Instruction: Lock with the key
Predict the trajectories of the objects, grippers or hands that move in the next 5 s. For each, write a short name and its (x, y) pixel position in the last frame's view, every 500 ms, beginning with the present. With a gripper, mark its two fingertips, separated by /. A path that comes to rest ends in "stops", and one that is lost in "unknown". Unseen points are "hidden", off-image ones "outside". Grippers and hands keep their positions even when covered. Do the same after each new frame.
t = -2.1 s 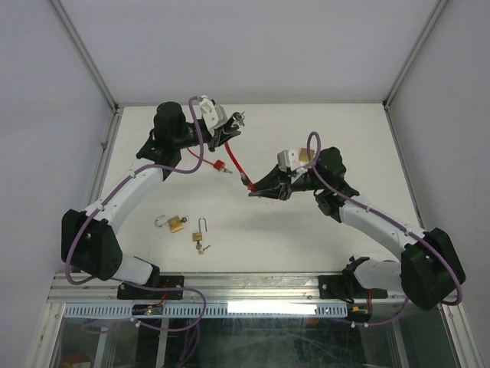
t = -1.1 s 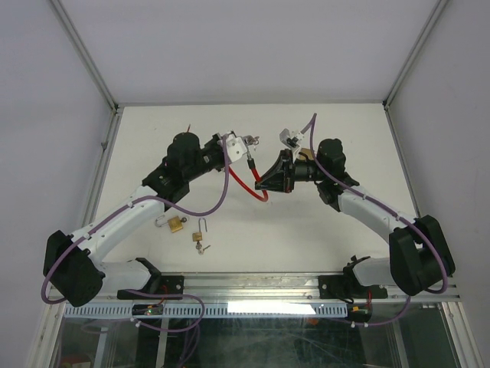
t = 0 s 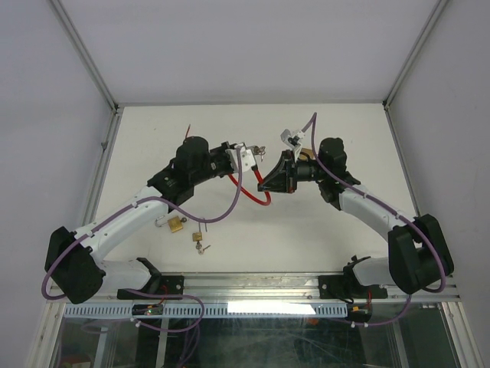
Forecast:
thick red cable lock: (250, 176) (253, 181) (254, 184) (255, 187) (257, 189) (260, 189) stops
silver cable lock keys: (261, 152) (263, 158) (266, 165) (269, 168) hidden hidden hidden hidden hidden hidden hidden
robot's left gripper: (242, 150)/(244, 153) (241, 156)/(241, 159) (244, 163)/(244, 167) (247, 171)/(247, 174) (249, 170)/(249, 173) (256, 176)/(256, 179) (257, 175)/(258, 178) stops
robot's right gripper: (258, 185)/(258, 184) (262, 190)/(262, 189) (265, 192)/(265, 191) (265, 195)/(265, 194) (270, 192)/(270, 191) (275, 193)/(276, 184) (282, 197)/(285, 183) (305, 184)/(310, 169) (296, 173)/(297, 167) (289, 174)/(290, 172) (288, 177)/(289, 177)

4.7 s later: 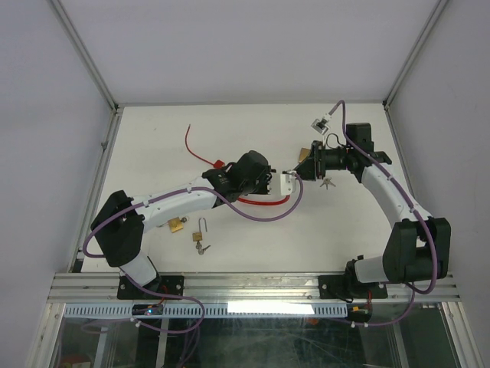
thick red cable lock: (263, 189) (263, 189) (262, 189) (262, 188) (264, 187) (266, 187) (266, 187) (266, 187) (265, 187) (263, 185) (265, 175)
silver cable lock keys: hidden hidden hidden hidden hidden hidden hidden hidden (298, 176) (309, 170) (314, 171)
robot's left gripper: (261, 177)/(261, 180) (260, 178)/(260, 181) (262, 180)/(262, 183) (263, 178)/(263, 181) (268, 175)/(268, 178) (266, 178)/(266, 181) (266, 178)/(266, 182) (265, 180)/(265, 183) (263, 181)/(263, 184) (258, 181)/(259, 184) (258, 165)/(259, 167)
robot's right gripper: (288, 176)/(290, 174) (288, 178)/(288, 178) (292, 179)/(292, 179) (292, 176)/(292, 175) (296, 171)/(296, 171) (295, 177)/(295, 177) (295, 178)/(295, 178) (295, 178)/(295, 178) (300, 172)/(300, 171) (310, 163)/(310, 163) (318, 166)/(318, 166)

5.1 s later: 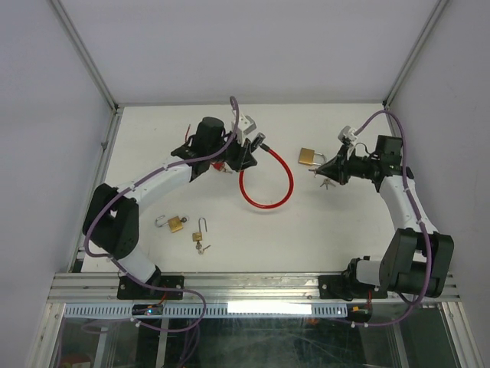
thick red cable lock: (266, 171) (266, 155) (261, 155) (261, 157) stops
silver cable lock keys: (314, 173) (312, 178) (311, 179) (307, 176) (303, 173) (296, 171) (279, 168) (267, 164) stops
robot's left gripper: (255, 160)/(256, 162) (251, 147)/(253, 148) (244, 149)/(247, 149) (235, 147)/(243, 148) (221, 134)/(236, 136) (203, 144)/(224, 150) (198, 172)/(217, 175) (199, 184)/(215, 182) (200, 190)/(214, 183) (202, 189)/(214, 180) (204, 190)/(215, 180)
robot's right gripper: (317, 169)/(317, 169) (315, 175)/(315, 175) (315, 176)/(315, 176) (315, 176)/(315, 176) (312, 177)/(312, 177) (299, 168)/(299, 168) (279, 166)/(280, 166) (268, 160)/(270, 158) (271, 156)/(278, 148) (289, 169)/(295, 158) (289, 171)/(295, 161)

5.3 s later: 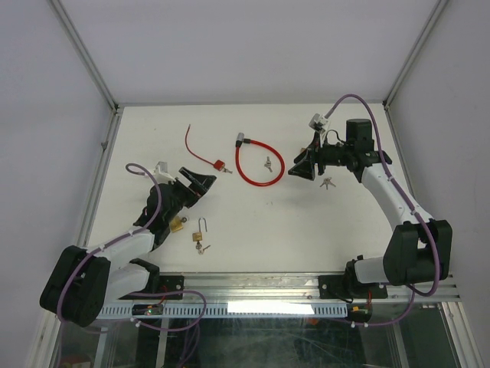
small red padlock with thin cable: (209, 156) (209, 156) (209, 156) (209, 156) (209, 156) (209, 156) (209, 156) (209, 156) (210, 158) (211, 164) (213, 172)
robot's left gripper: (202, 189)/(214, 176) (194, 182)/(209, 166) (188, 176)/(206, 159) (190, 169)/(211, 155) (191, 164)/(212, 152) (198, 157)/(216, 149) (205, 159)/(223, 151) (206, 166)/(224, 158) (209, 169)/(220, 162) (211, 170)/(218, 166) (215, 186)/(223, 182)
robot's right gripper: (289, 171)/(294, 161) (289, 171)/(294, 161) (289, 171)/(294, 161) (289, 171)/(294, 161) (289, 171)/(294, 161) (289, 171)/(294, 161) (288, 172)/(294, 162) (288, 172)/(294, 161) (288, 172)/(294, 162) (288, 172)/(293, 162) (286, 181)/(289, 171)

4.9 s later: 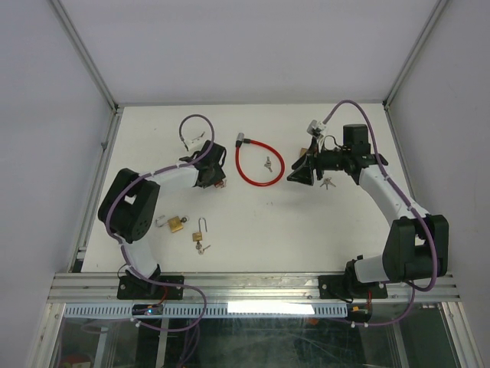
small red padlock with thin cable: (211, 168) (220, 179) (224, 182) (224, 182) (224, 182) (224, 182) (224, 182) (224, 182) (224, 182) (224, 182) (233, 177)
robot's left gripper: (213, 181)/(220, 177) (224, 194)/(232, 190) (222, 193)/(240, 187) (211, 182)/(236, 184) (205, 186)/(228, 189) (200, 186)/(223, 188) (196, 187)/(220, 189) (191, 188)/(215, 188) stops
robot's right gripper: (287, 177)/(291, 167) (282, 187)/(284, 175) (282, 187)/(284, 175) (276, 192)/(278, 178) (261, 199)/(264, 184) (249, 194)/(252, 179) (247, 191)/(251, 176) (232, 190)/(240, 178) (224, 198)/(234, 188) (229, 197)/(238, 188) (232, 195)/(237, 190)

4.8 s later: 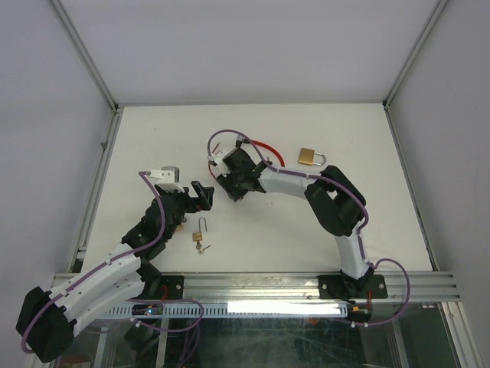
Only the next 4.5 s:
small red padlock with thin cable: (224, 182) (242, 172) (254, 179) (254, 189) (251, 193) (250, 196) (250, 197) (248, 200) stops
robot's left gripper: (187, 188)/(212, 187) (200, 183)/(223, 191) (229, 179)/(242, 207) (254, 181)/(258, 206) (261, 186)/(262, 202) (264, 192)/(265, 201) (265, 196)/(265, 202) (263, 198)/(263, 204) (260, 195)/(261, 201) (261, 192)/(263, 203)
robot's right gripper: (231, 196)/(238, 189) (244, 185)/(249, 180) (264, 185)/(266, 182) (264, 195)/(265, 193) (262, 198)/(263, 196) stops

